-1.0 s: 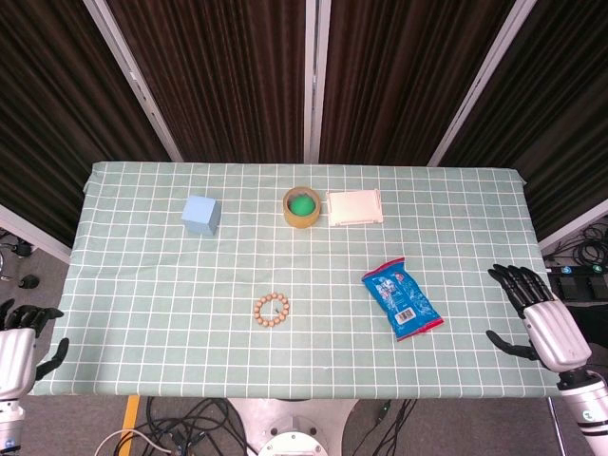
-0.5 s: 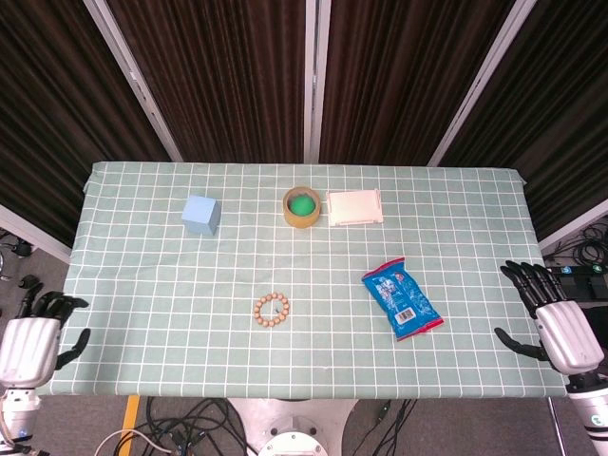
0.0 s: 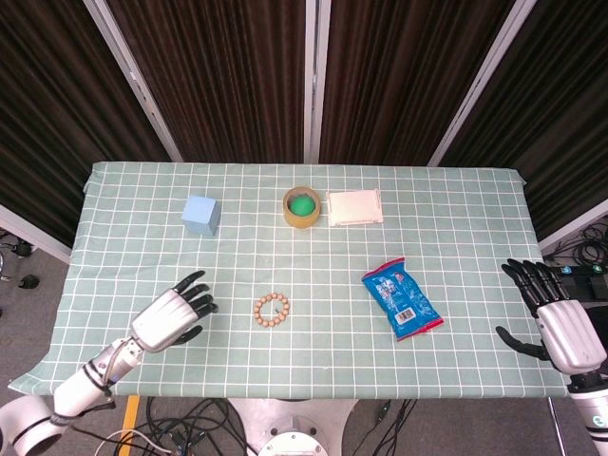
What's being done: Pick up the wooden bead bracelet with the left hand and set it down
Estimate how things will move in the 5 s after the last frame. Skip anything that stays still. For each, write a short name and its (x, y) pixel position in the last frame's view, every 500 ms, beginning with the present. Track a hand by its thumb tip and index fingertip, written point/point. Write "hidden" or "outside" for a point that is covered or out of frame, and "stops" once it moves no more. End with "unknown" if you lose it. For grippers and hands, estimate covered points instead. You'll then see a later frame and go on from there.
wooden bead bracelet: (272, 310) (272, 310) (272, 310) (271, 310) (268, 309) (264, 306) (256, 292) (245, 290) (236, 275) (228, 275) (224, 274)
left robot hand: (201, 328)/(217, 308) (241, 332)/(261, 314) (255, 327)/(277, 311) (254, 327)/(275, 311) (258, 324)/(271, 314) (257, 319)/(260, 312) (250, 298)/(249, 291) (240, 288)/(238, 282) (230, 273)/(231, 280) (216, 262)/(229, 282) (209, 258)/(228, 284)
right robot hand: (497, 328)/(502, 265) (501, 327)/(506, 264) (504, 329)/(512, 266) (506, 329)/(515, 266) (508, 329)/(518, 266) (511, 329)/(520, 266) (509, 330)/(520, 268) (512, 331)/(523, 269) (513, 330)/(524, 267) (514, 326)/(525, 264) (512, 325)/(523, 263)

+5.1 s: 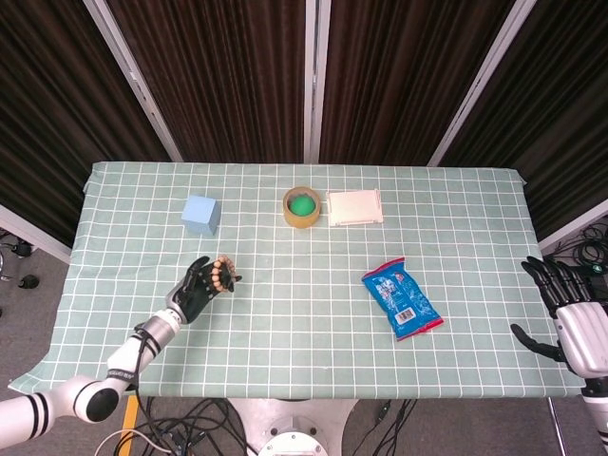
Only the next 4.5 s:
wooden bead bracelet: (223, 274) (222, 270) (223, 272) (226, 278) (230, 281) (234, 283) (234, 281) (234, 276) (234, 276) (256, 297)
left robot hand: (208, 257)/(228, 285) (199, 250)/(225, 283) (209, 257)/(222, 291) (219, 267)/(223, 298) (224, 272)/(226, 302) (226, 274)/(230, 305) (229, 274)/(238, 304) (230, 270)/(242, 298) (233, 270)/(243, 298) (239, 319)/(250, 289)

